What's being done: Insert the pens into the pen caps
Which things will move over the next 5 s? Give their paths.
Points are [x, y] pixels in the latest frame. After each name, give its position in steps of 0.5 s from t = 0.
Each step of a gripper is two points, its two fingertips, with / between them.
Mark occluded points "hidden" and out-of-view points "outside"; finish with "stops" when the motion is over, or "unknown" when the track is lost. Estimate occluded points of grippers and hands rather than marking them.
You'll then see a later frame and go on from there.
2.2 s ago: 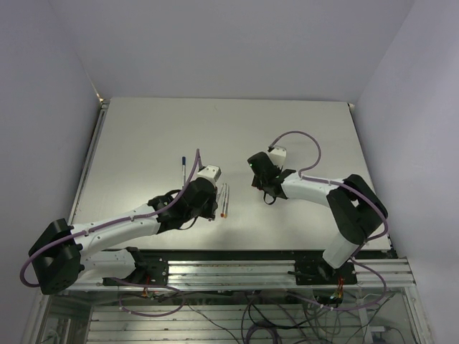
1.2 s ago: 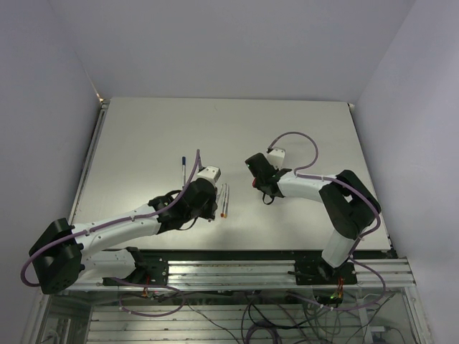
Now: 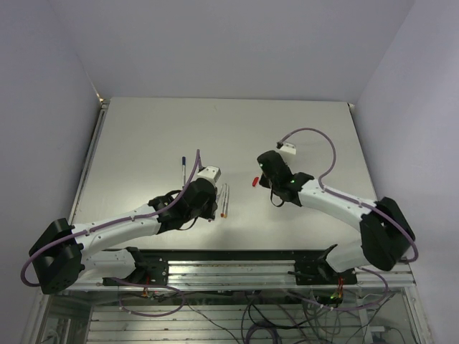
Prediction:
white pen with purple end: [216, 202] [220, 200] [231, 202] [243, 199] [247, 196] [247, 195] [246, 195] [243, 197] [241, 199] [239, 199] [237, 197]
purple pen cap: hidden hidden [272, 150] [259, 159] [254, 164] [253, 166] [251, 168] [248, 171] [245, 173] [241, 176] [237, 177]
robot's left gripper: [216, 206]/[216, 206] [220, 203]/[220, 203] [231, 204]/[231, 204] [244, 203]/[244, 203] [246, 200]/[246, 200] [246, 199]/[246, 199] [246, 199]/[246, 199] [242, 203]/[242, 203] [239, 204]/[239, 204] [239, 201]/[239, 201] [237, 198]/[237, 198]
robot's right gripper: [264, 176]/[266, 176] [272, 167]/[273, 168] [275, 149]/[277, 149] [258, 157]/[259, 157] [255, 161]/[256, 160] [254, 162]/[254, 162] [252, 165]/[253, 165] [247, 171]/[247, 170] [244, 172]/[245, 172] [241, 173]/[242, 172] [238, 174]/[238, 174]

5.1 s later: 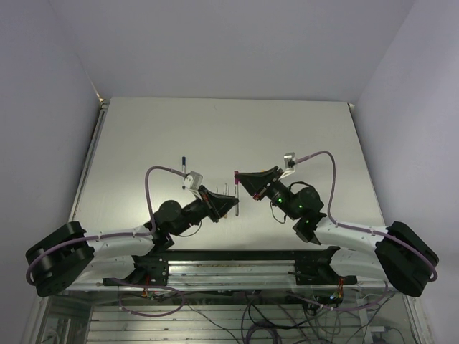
white pen with purple end: [237, 196] [233, 192] [227, 185] [217, 183] hidden hidden hidden [194, 173] stops
purple pen cap: [236, 178] [231, 174] [225, 167] [215, 164] [201, 148] hidden hidden hidden [194, 160] stops
robot's left gripper: [237, 198]/[237, 198] [232, 193]/[232, 193] [228, 187]/[228, 187] [216, 183]/[216, 183] [201, 169]/[201, 169] [194, 172]/[194, 172] [188, 174]/[194, 174] [192, 164]/[198, 163] [204, 191]/[212, 192] [209, 200]/[220, 203] [209, 201]/[219, 204]
robot's right gripper: [236, 175]/[237, 175] [233, 174]/[234, 173] [224, 180]/[229, 177] [243, 168]/[252, 164] [265, 174]/[276, 175] [265, 176]/[276, 178] [263, 178]/[274, 179] [263, 177]/[274, 179] [292, 174]/[302, 180] [300, 177]/[310, 183] [299, 179]/[309, 185]

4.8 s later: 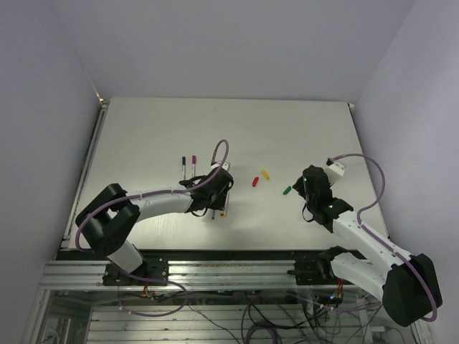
white pen with green end: [214, 204] [213, 202] [211, 199] [209, 196] [210, 196] [210, 197] [212, 198] [213, 199] [215, 200] [226, 198] [240, 195]
green pen cap: [287, 191] [287, 191] [287, 191] [287, 191] [287, 191] [287, 191] hidden hidden hidden [277, 165] [270, 165]
robot's left gripper: [211, 200]/[222, 203] [207, 204]/[215, 206] [212, 205]/[212, 205] [210, 198]/[210, 198] [209, 197]/[209, 197] [211, 200]/[211, 200] [213, 200]/[213, 200] [213, 201]/[213, 201] [216, 201]/[216, 201] [224, 202]/[224, 202] [245, 195]/[245, 195]
robot's right gripper: [300, 179]/[309, 185] [298, 178]/[308, 185] [297, 179]/[306, 185] [294, 184]/[302, 189] [289, 185]/[297, 190] [285, 184]/[293, 189] [283, 186]/[291, 190] [285, 186]/[291, 190] [287, 189]/[288, 189] [284, 168]/[285, 169] [268, 158]/[269, 158]

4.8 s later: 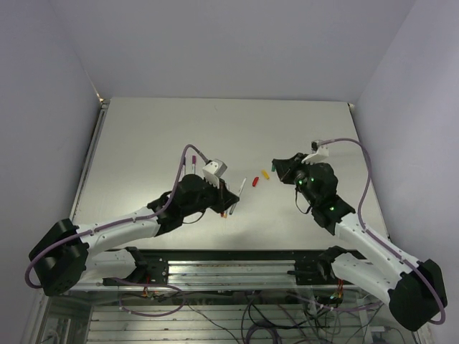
white pen with green end: [238, 196] [243, 193] [248, 189] [250, 188] [249, 188] [248, 188] [243, 192] [234, 179] [224, 169] [214, 169] [210, 172]
green pen cap: [273, 166] [266, 164] [258, 163] [255, 163] [254, 163] [251, 167] [245, 174] [233, 162] [221, 152] [214, 153] hidden
robot's left gripper: [238, 198]/[238, 198] [249, 193]/[249, 193] [249, 192]/[249, 192] [249, 192]/[249, 192] [249, 192]/[249, 192] [248, 191]/[248, 191] [243, 193]/[243, 193] [238, 192]/[238, 192] [228, 165]/[228, 165] [214, 169]/[214, 169] [210, 173]/[210, 173]
robot's right gripper: [275, 161]/[276, 161] [263, 159]/[264, 159] [258, 159]/[258, 158] [258, 157]/[259, 157] [257, 158]/[258, 157] [253, 163]/[254, 162] [246, 171]/[247, 170] [239, 173]/[240, 173] [231, 190]/[232, 189] [253, 179]/[255, 179] [257, 183]/[259, 183]

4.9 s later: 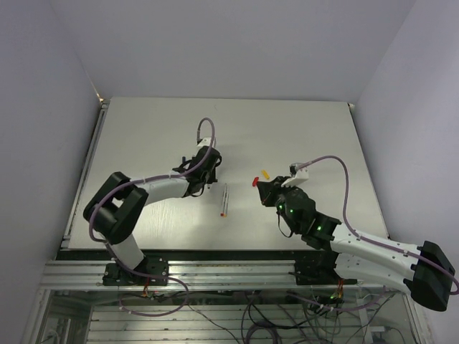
white pen with red end: [224, 201] [224, 201] [224, 201] [224, 201] [224, 201] [222, 200] [222, 199] hidden [214, 191] [208, 197] hidden
robot's left gripper: [210, 174]/[210, 174] [203, 174]/[211, 175] [204, 167]/[213, 168] [212, 188]/[222, 190] [216, 195]/[226, 198] [216, 200]/[225, 203] [217, 201]/[222, 202] [219, 200]/[219, 200] [213, 193]/[213, 193] [206, 199]/[206, 199] [205, 200]/[205, 200]
robot's right gripper: [257, 182]/[259, 182] [258, 184]/[259, 184] [259, 185]/[260, 185] [271, 185]/[275, 186] [274, 188]/[278, 189] [274, 188]/[277, 189] [273, 188]/[276, 190] [271, 182]/[275, 184] [273, 181]/[276, 182] [253, 176]/[260, 177] [252, 177]/[259, 179]

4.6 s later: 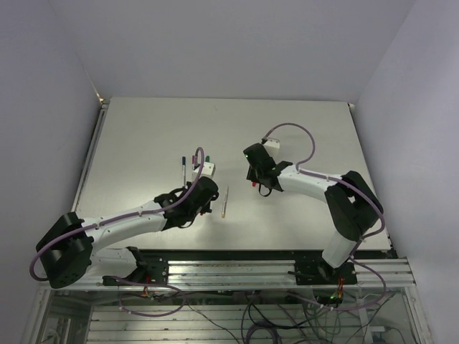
white pen with red end: [208, 198] hidden hidden hidden [224, 197] [237, 192] [239, 189] [239, 189] [237, 189] stops
red pen cap: [255, 181] [255, 181] [255, 181] [255, 179] [253, 173] [250, 162] [246, 159] [244, 160] [242, 163] [239, 165] [236, 167]
robot's left gripper: [206, 199]/[206, 199] [205, 200]/[205, 200] [206, 200]/[206, 200] [210, 200]/[210, 200] [223, 199]/[223, 199] [237, 195]/[237, 195] [239, 193]/[239, 193] [238, 193]/[238, 193] [238, 192]/[238, 192] [235, 192]/[235, 192] [234, 190]/[234, 190]
robot's right gripper: [251, 174]/[258, 176] [252, 178]/[259, 179] [254, 178]/[258, 179] [257, 182]/[258, 182] [254, 169]/[255, 169] [252, 156]/[253, 156] [247, 154]/[247, 154] [245, 155]/[246, 155] [244, 156]/[245, 156] [242, 158]/[243, 158] [236, 165]/[237, 164]

